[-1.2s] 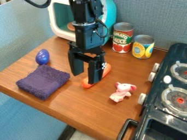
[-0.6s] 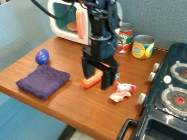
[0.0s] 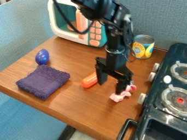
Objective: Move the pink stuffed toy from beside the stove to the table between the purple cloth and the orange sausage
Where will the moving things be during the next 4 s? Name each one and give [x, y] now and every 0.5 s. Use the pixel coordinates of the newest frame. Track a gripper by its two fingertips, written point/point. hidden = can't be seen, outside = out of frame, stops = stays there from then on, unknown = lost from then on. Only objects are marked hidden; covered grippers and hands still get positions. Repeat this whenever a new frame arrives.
pink stuffed toy: [122, 92] [122, 92] [120, 92] [112, 79] [97, 63] [82, 53] [77, 58] [74, 63] [71, 63]
black robot gripper: [102, 84]/[119, 94] [112, 91]/[129, 101] [114, 95]/[126, 101] [108, 82]/[117, 87] [93, 66]/[102, 70] [78, 57]/[87, 59] [72, 62]/[81, 64] [68, 64]/[80, 67] [61, 58]/[78, 61]

